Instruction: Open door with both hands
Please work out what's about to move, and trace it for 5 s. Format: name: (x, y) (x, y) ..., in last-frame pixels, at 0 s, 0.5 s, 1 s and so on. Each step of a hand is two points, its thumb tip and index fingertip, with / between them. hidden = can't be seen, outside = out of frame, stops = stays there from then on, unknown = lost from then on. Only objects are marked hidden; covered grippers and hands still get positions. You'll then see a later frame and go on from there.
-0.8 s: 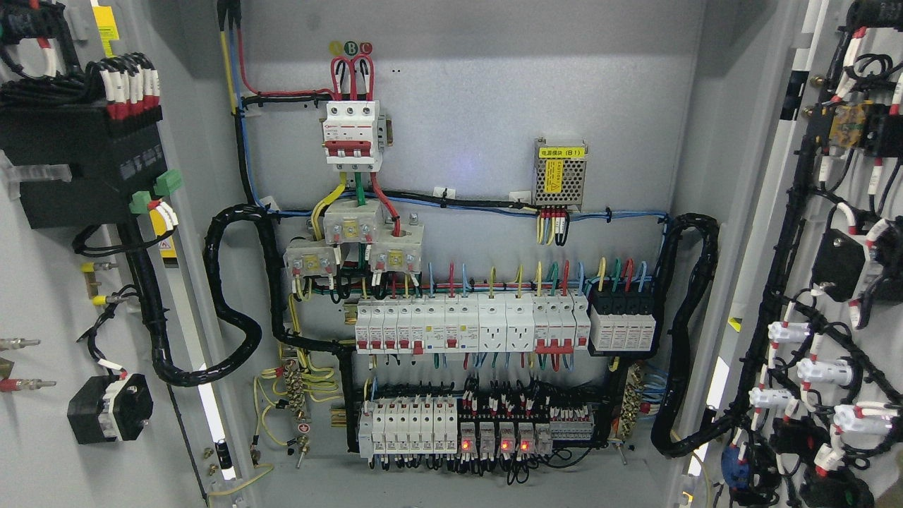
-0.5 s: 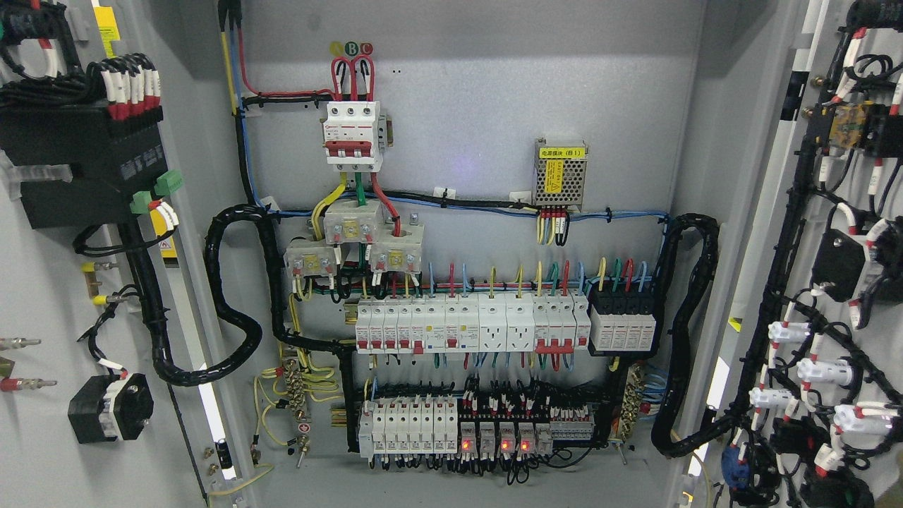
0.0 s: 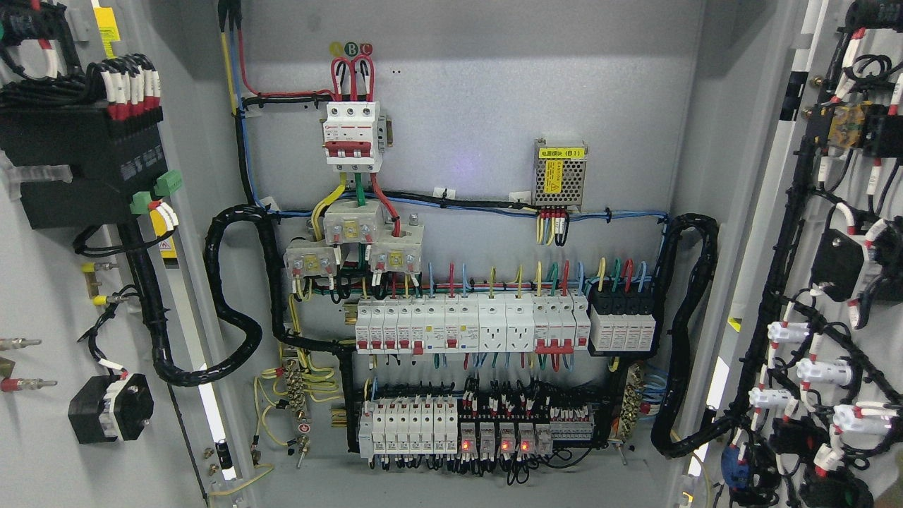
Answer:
grey cabinet door with black meter: (85, 261) (85, 263) (85, 265) (84, 267) (81, 269) (78, 272) (74, 274) (72, 277) (69, 280) stops
right robot hand: outside outside outside outside (714, 507)/(707, 474) (719, 503)/(717, 465) (730, 498)/(736, 455) (769, 495)/(782, 455) (832, 503)/(839, 478) outside outside

